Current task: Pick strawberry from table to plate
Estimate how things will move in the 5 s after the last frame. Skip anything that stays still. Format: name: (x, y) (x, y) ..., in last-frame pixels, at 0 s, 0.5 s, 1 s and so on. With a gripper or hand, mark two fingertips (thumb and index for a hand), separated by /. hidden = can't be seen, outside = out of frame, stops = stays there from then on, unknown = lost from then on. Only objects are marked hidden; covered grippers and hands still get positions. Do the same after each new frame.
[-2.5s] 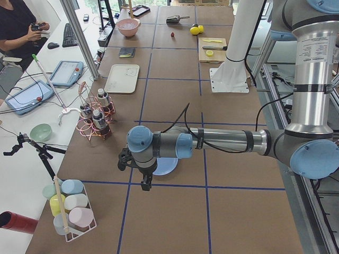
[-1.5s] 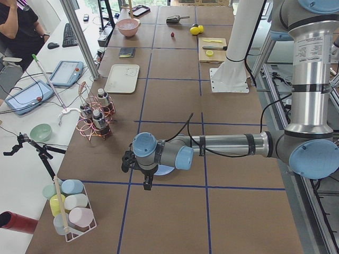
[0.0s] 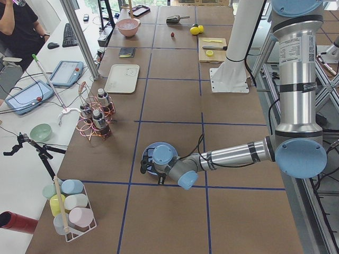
blue plate: (160, 158) (161, 156) (162, 154) (156, 131) (148, 99) (156, 78) (165, 75) (171, 76) (174, 77) stops
hand on the left: (11, 1)/(16, 1) (20, 14)/(27, 17) (29, 27)/(37, 33) (31, 26)/(40, 33) (29, 19)/(40, 25) (47, 26)/(53, 30) (54, 31)/(58, 33) (54, 32)/(59, 34) (54, 32)/(58, 34) (48, 40)/(51, 43) (40, 49)/(43, 52)
hand on the right: (44, 36)/(46, 41) (43, 35)/(44, 39) (42, 33)/(43, 37) (40, 29)/(42, 33) (39, 23)/(42, 29) (53, 11)/(57, 13) (71, 8)/(76, 9) (88, 8)/(93, 9) (88, 8)/(93, 10) outside outside
robot's left gripper: (162, 182)/(164, 169) (163, 178)/(164, 175) (161, 172)/(161, 171) (141, 144)/(141, 143) (144, 106)/(144, 105) (164, 85)/(164, 85) (176, 81)/(176, 80) (180, 84)/(180, 83) (181, 87)/(179, 84) (176, 86)/(170, 76) (168, 81)/(164, 71)
robot's right gripper: (170, 1)/outside (170, 1)/outside (170, 1)/outside outside (167, 0)/outside (167, 1)/outside (167, 2)/outside (167, 2)/outside (167, 2)/outside (167, 5)/(166, 1) (165, 17)/(166, 13)

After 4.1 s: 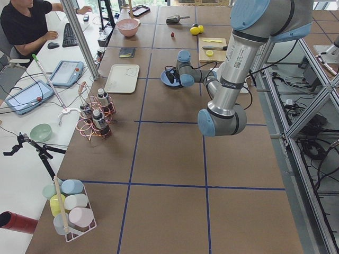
hand on the left: (54, 32)/(58, 34) (47, 41)/(50, 44) (39, 51)/(42, 53) (35, 56)/(37, 59) stops
robot's left gripper: (181, 87)/(178, 83) (175, 85)/(169, 75) (167, 81)/(163, 70) (158, 80)/(155, 69) (157, 80)/(153, 69) (157, 80)/(153, 69) (157, 79)/(153, 68) (157, 79)/(153, 68) (157, 79)/(153, 68) (156, 80)/(152, 69) (148, 86)/(146, 75)
robot's right gripper: (167, 2)/outside (166, 6)/(166, 2) (166, 19)/(166, 15) (168, 30)/(168, 25) (171, 35)/(170, 30) (172, 36)/(172, 32) (172, 37)/(172, 34) (173, 37)/(173, 34) (173, 37)/(172, 35) (171, 37)/(170, 35) (163, 40)/(163, 38)

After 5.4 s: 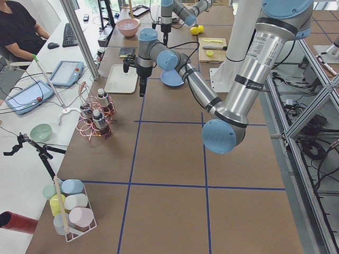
robot's left gripper: (142, 96)/(143, 85) (134, 112)/(138, 101) (128, 125)/(135, 114) (128, 126)/(135, 115) (128, 127)/(134, 116) (127, 128)/(134, 117) (127, 130)/(134, 118) (130, 145)/(137, 131) (137, 163)/(143, 147) (140, 168)/(146, 150) (142, 170)/(148, 153)
robot's right gripper: (166, 49)/(166, 48) (168, 62)/(168, 60) (171, 74)/(171, 72) (172, 78)/(172, 75) (174, 79)/(173, 76) (174, 80)/(173, 75) (168, 64)/(169, 57) (163, 36)/(163, 30) (159, 17)/(158, 12) (165, 5)/(164, 1) (169, 2)/outside

